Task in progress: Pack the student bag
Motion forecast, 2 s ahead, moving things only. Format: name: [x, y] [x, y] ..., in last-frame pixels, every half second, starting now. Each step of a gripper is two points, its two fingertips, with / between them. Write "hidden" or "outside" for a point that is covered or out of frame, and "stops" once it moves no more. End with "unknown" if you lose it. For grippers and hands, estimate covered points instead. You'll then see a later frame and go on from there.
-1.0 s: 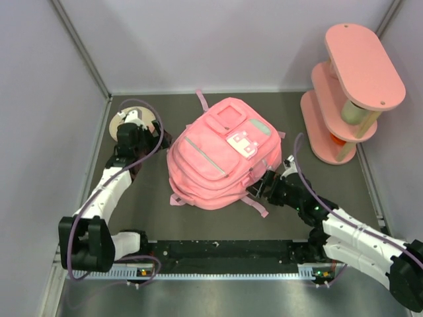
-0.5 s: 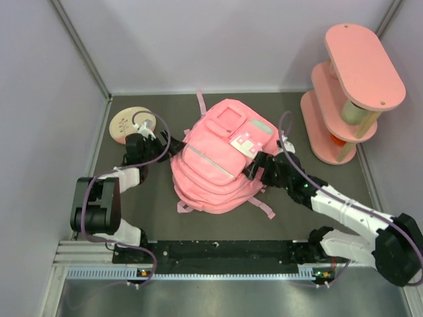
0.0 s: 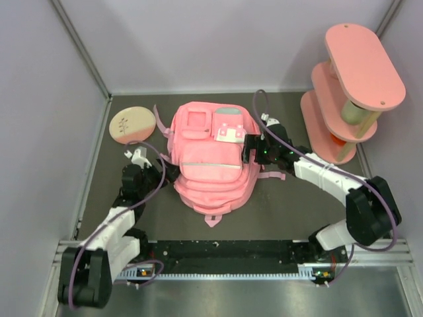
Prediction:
robot's left gripper: [169, 174]/[183, 167] [162, 157]/[179, 150] [176, 156]/[189, 149] [153, 155]/[172, 147] [136, 155]/[157, 147]
robot's right gripper: [240, 158]/[261, 158] [248, 155]/[269, 155] [241, 162]/[260, 164] [271, 146]/[295, 147] [279, 157]/[303, 157]

